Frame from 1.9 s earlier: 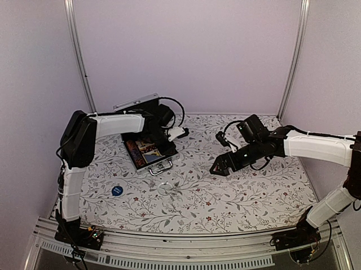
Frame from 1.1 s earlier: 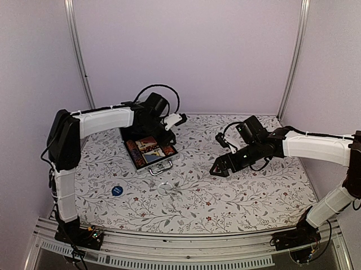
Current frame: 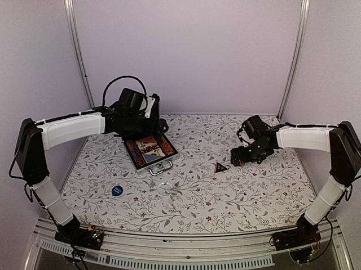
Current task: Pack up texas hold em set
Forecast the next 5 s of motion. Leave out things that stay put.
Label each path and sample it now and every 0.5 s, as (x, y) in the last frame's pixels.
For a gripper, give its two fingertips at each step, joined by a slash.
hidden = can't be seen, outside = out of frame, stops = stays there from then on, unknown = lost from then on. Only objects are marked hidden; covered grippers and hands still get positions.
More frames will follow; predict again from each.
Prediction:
orange round button: (240, 163) (240, 163) (240, 163) (240, 163) (240, 163) (240, 163) (240, 163) (240, 163) (232, 160) (197, 170) (182, 176)
robot's left gripper: (148, 123)/(167, 128) (146, 124)/(166, 129) (147, 124)/(166, 129) (150, 125)/(169, 130) (152, 126)/(170, 131) (153, 127)/(170, 132) (153, 128)/(170, 133) (153, 129)/(171, 133) (160, 136)/(177, 138) (174, 147)/(187, 143) (175, 157)/(191, 158)
robot's right gripper: (232, 161)/(251, 157) (233, 161)/(251, 157) (229, 158)/(247, 154) (232, 161)/(247, 157) (233, 163)/(247, 160) (234, 163)/(245, 160) (235, 162)/(244, 160) (235, 162)/(245, 159) (229, 159)/(238, 157) (213, 157)/(221, 154) (209, 158)/(222, 154)

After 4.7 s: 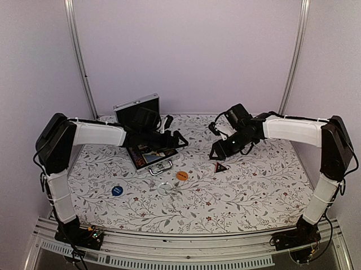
orange round button: (182, 176) (182, 176) (182, 176) (182, 176) (182, 176) hidden hidden hidden hidden hidden (143, 146)
robot's left gripper: (174, 148)/(188, 144) (176, 163)/(193, 167) (177, 169)/(193, 176) (177, 173)/(191, 181) (177, 173)/(189, 180) (178, 173)/(187, 179) (177, 173)/(186, 178) (178, 170)/(187, 176) (168, 156)/(177, 160) (139, 142)/(148, 145) (136, 138)/(148, 142)
robot's right gripper: (210, 158)/(219, 154) (210, 159)/(223, 154) (216, 163)/(231, 158) stops

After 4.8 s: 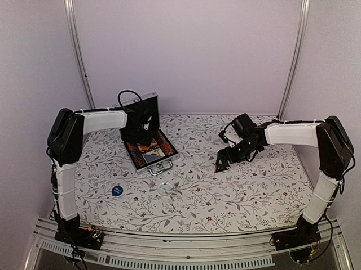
blue round button: (117, 191) (117, 191) (117, 191) (117, 191) (117, 191) (117, 191) hidden (144, 192) stops
robot's left gripper: (137, 139)/(148, 143) (136, 141)/(151, 145) (143, 155)/(161, 160) (128, 173)/(149, 177) (112, 185)/(132, 185) (111, 189)/(127, 189) (123, 192)/(137, 193) (138, 188)/(154, 192) (139, 190)/(154, 194) (142, 191)/(154, 194) (143, 190)/(154, 193)

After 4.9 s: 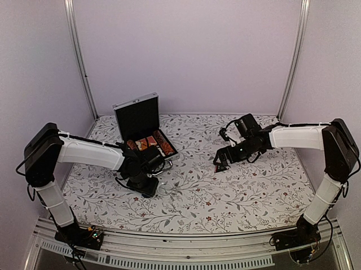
blue round button: (147, 194) (149, 190) (151, 186) hidden hidden (147, 155) hidden hidden hidden hidden hidden
robot's left gripper: (143, 190)/(154, 194) (145, 187)/(155, 191) (147, 178)/(158, 182) (140, 149)/(151, 151) (141, 149)/(151, 152) (140, 148)/(156, 152) (152, 149)/(170, 157) (161, 177)/(179, 189) (159, 184)/(177, 196) (162, 187)/(174, 196) (163, 186)/(174, 193)

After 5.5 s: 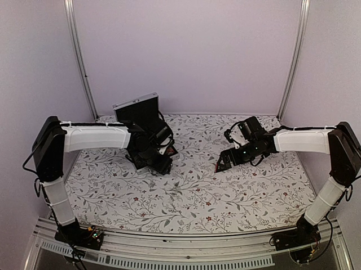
robot's left gripper: (156, 165)/(168, 171) (140, 142)/(153, 145) (141, 139)/(153, 141) (142, 138)/(154, 140) (141, 138)/(157, 141) (158, 138)/(177, 142) (183, 144)/(201, 151) (206, 151)/(221, 159) (218, 151)/(229, 158) (220, 161)/(228, 166) (214, 168)/(223, 174)
robot's right gripper: (218, 164)/(235, 159) (219, 164)/(235, 159) (219, 164)/(236, 159) (219, 164)/(236, 159) (219, 164)/(236, 159) (219, 164)/(236, 159) (222, 160)/(239, 156) (235, 163)/(253, 161) stops

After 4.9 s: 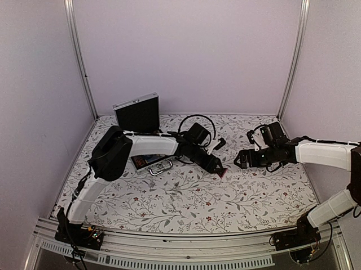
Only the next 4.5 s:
black and red triangular marker: (222, 172) (221, 172) (221, 172) (221, 172) (218, 173) (210, 176) (205, 174) (197, 166) (184, 159) hidden
robot's left gripper: (215, 166)/(223, 171) (214, 168)/(227, 177) (213, 167)/(225, 179) (215, 168)/(224, 179) (214, 169)/(222, 180) (204, 172)/(212, 183) (201, 171)/(210, 181) (196, 164)/(204, 174) (167, 149)/(178, 157) (146, 148)/(157, 153)

